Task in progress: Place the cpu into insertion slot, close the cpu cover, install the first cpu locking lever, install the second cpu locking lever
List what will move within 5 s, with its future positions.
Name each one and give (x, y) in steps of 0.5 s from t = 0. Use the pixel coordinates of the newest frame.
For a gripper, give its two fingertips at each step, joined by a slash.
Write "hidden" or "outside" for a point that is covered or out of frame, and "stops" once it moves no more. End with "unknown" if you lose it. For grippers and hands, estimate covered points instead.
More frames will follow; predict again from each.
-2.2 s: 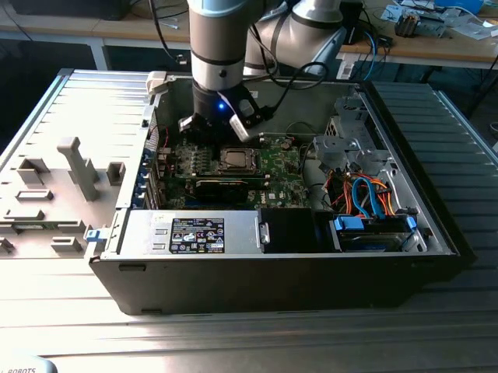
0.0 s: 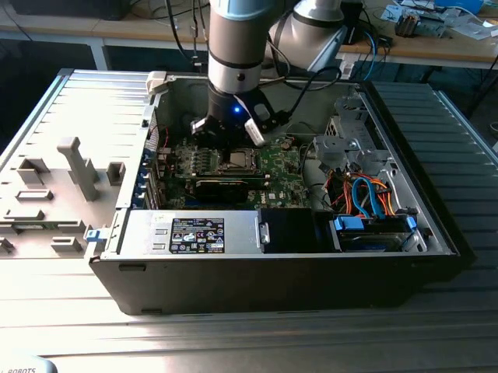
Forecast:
gripper: (226, 160)/(226, 160) (228, 162)/(227, 162) (227, 162)/(227, 162) (225, 164)/(224, 164) (222, 166)/(222, 166) (221, 168)/(221, 168) stops

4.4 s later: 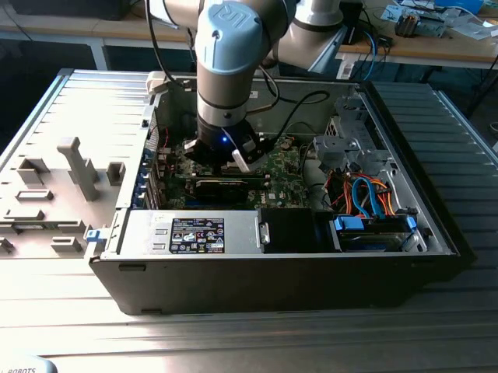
gripper: (218, 171)/(217, 171) (218, 170)/(217, 170) (218, 169)/(217, 169) (217, 169)/(216, 169) (217, 168)/(216, 168) (217, 166)/(217, 166) (219, 172)/(218, 172) (222, 176)/(222, 176) (228, 176)/(227, 176) (230, 175)/(230, 175) (231, 168)/(231, 168)

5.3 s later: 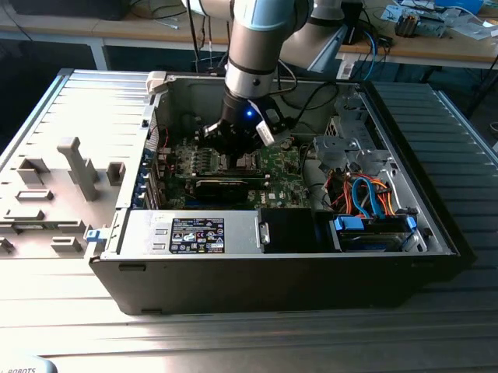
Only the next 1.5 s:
gripper: (233, 166)/(232, 166) (234, 159)/(234, 159) (234, 149)/(234, 149) (234, 147)/(234, 147)

